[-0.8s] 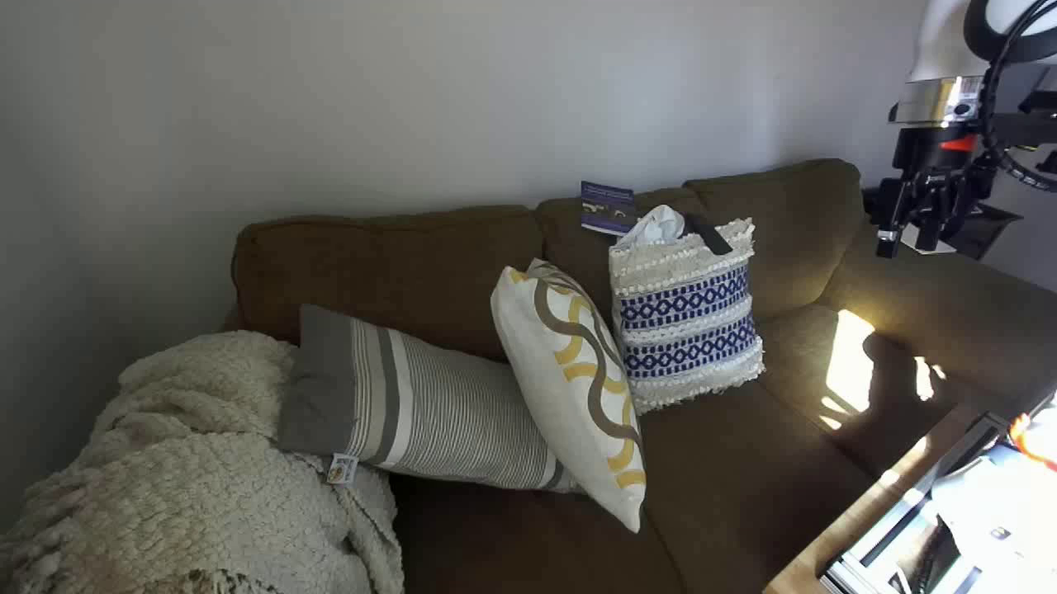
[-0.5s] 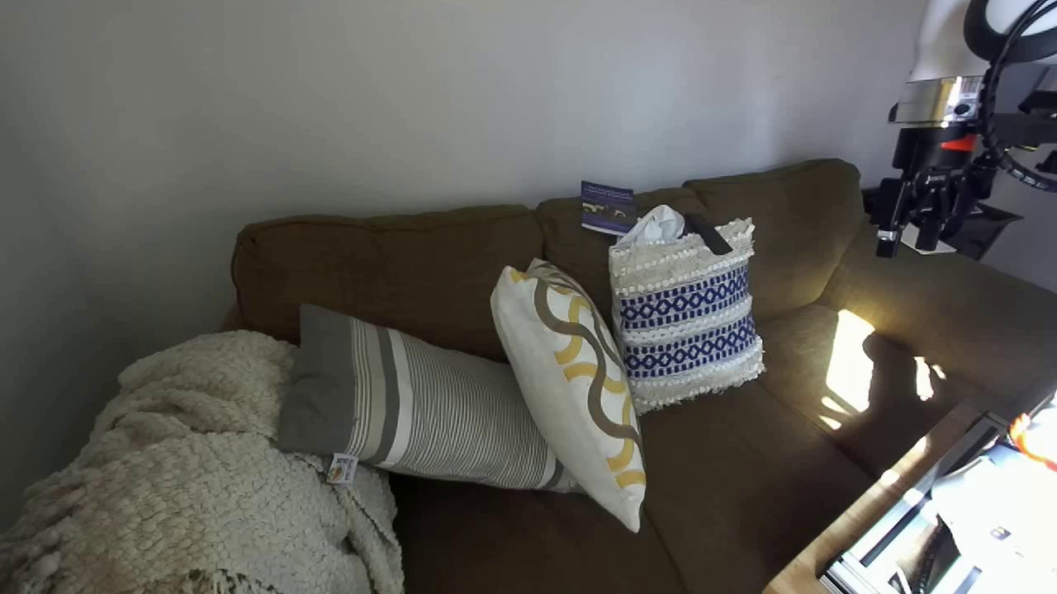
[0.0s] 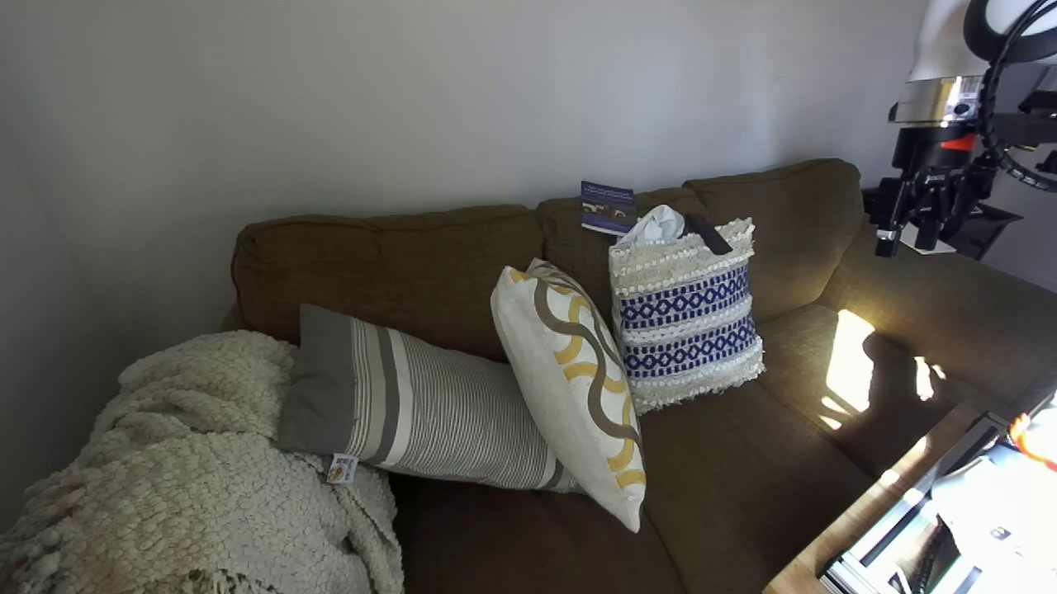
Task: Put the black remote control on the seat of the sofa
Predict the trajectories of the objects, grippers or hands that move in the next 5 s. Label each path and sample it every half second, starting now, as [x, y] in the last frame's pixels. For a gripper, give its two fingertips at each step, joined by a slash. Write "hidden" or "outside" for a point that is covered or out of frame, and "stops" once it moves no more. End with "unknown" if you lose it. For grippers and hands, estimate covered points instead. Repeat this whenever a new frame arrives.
gripper: [922, 249]/[886, 257] [856, 220]/[819, 225] [800, 200]/[761, 202] [786, 198]/[748, 199] [768, 190]/[734, 188] [756, 224]/[723, 221] [733, 231]/[703, 229] [721, 232]/[691, 229] [721, 230]/[691, 228] [729, 229]/[700, 226] [718, 236]/[693, 234]

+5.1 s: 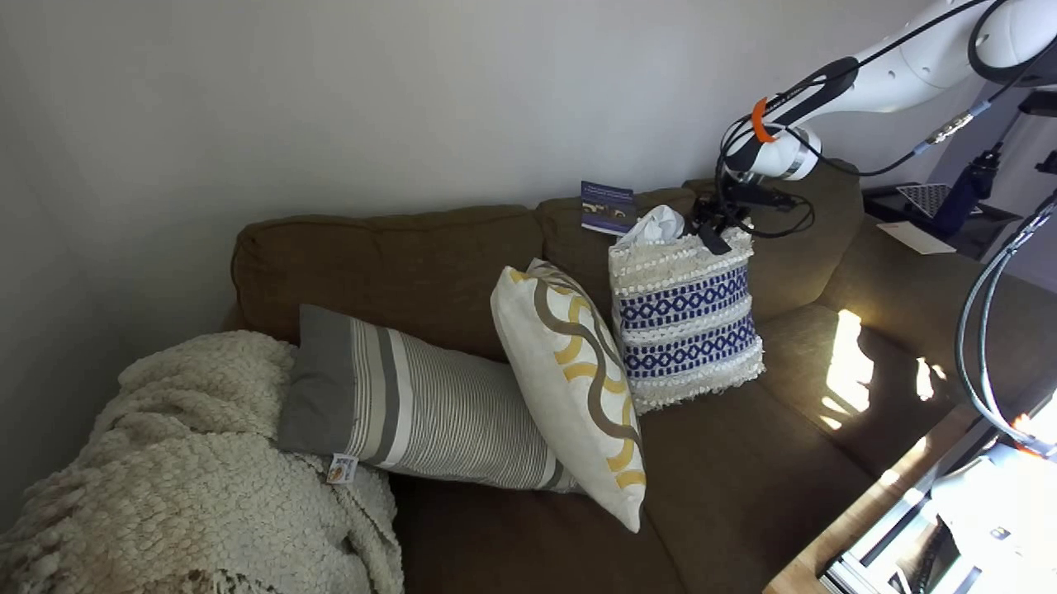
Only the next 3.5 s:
black remote control: [710, 236] [712, 230] [745, 218] [800, 270] [826, 336] [811, 343] [790, 360] [773, 388]
gripper: [714, 236]/[694, 234] [712, 229]/[697, 227] [745, 213]/[728, 211] [810, 270]/[788, 265] [839, 349]/[816, 339] [826, 349]/[805, 337] [799, 367]/[783, 355] [779, 402]/[763, 391]

